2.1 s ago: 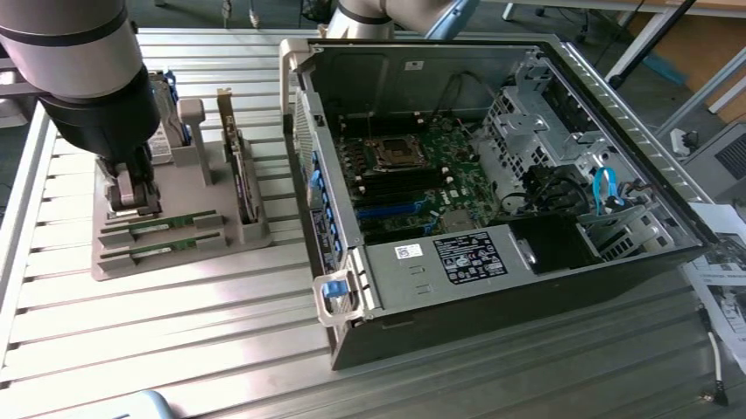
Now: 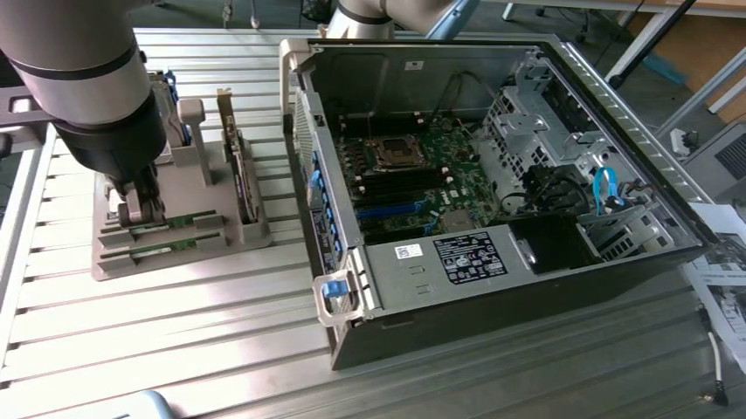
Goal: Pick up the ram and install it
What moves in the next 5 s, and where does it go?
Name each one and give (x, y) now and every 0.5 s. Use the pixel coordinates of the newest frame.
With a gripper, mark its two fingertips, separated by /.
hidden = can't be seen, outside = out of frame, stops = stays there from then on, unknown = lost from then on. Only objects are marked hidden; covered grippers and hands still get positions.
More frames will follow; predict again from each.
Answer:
gripper: (145, 234)/(142, 243) (146, 237)/(144, 246) (147, 238)/(144, 246) (146, 239)/(143, 248) (146, 239)/(143, 248) (147, 240)/(144, 249) (148, 243)/(145, 251) (149, 245)/(146, 253) stops

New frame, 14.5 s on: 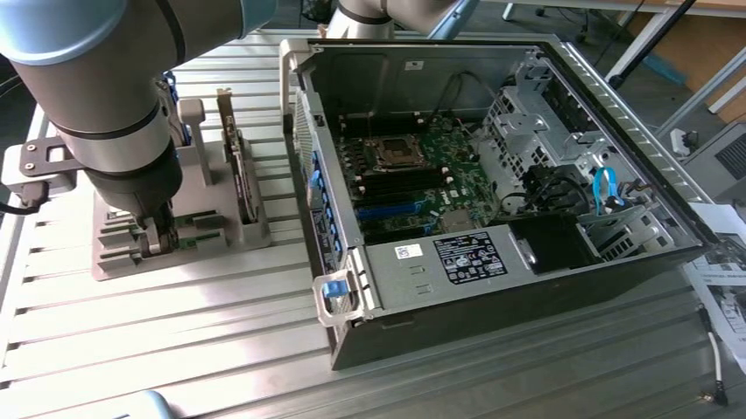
green RAM stick: (162, 247) (162, 247) (162, 247) (162, 247) (162, 247) (162, 246) (161, 244) (159, 242) (158, 239) (156, 236) (154, 232)
gripper: (157, 263)/(156, 267) (158, 263)/(157, 266) (158, 263)/(157, 267) (158, 264)/(157, 265) (158, 264)/(157, 265) (158, 264)/(157, 265) (156, 262)/(156, 263) (154, 259)/(154, 260) (152, 255)/(152, 256) (150, 251)/(149, 252) (148, 247)/(147, 248)

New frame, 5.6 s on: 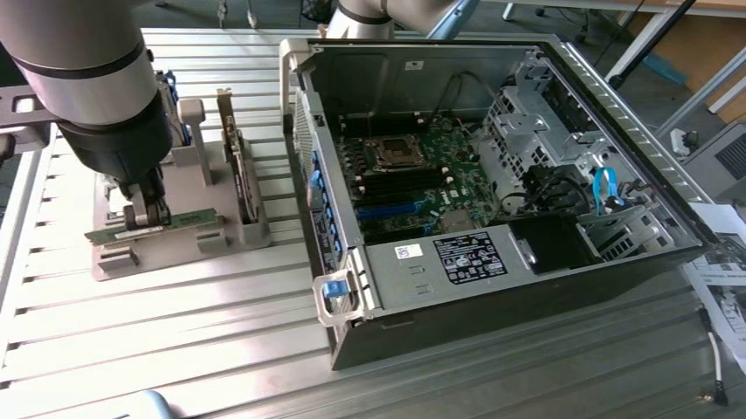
green RAM stick: (152, 228) (150, 225) (148, 221) (147, 219) (146, 218) (144, 215) (141, 211) (139, 207) (136, 201) (132, 196) (129, 189)
gripper: (145, 242)/(145, 243) (143, 237)/(142, 238) (140, 232)/(140, 233) (140, 231)/(139, 232) (139, 230)/(139, 231) (138, 228)/(137, 229) (135, 223)/(134, 224) (131, 217)/(131, 218) (128, 211)/(127, 212) (125, 206)/(124, 207) (121, 199)/(120, 200)

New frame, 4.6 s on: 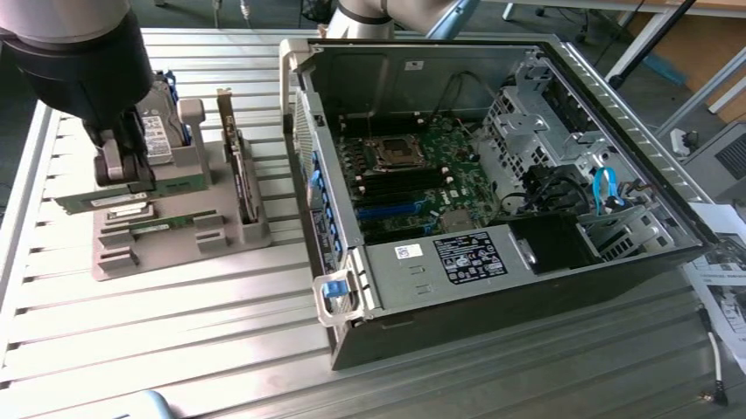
green RAM stick: (132, 194) (128, 188) (124, 181) (119, 174) (115, 168) (111, 161) (107, 154) (103, 147) stops
gripper: (124, 204)/(123, 205) (120, 198)/(120, 199) (116, 191)/(116, 193) (111, 183)/(111, 184) (107, 176)/(106, 177) (103, 169)/(102, 170) (98, 161)/(98, 163) (95, 155)/(94, 156) stops

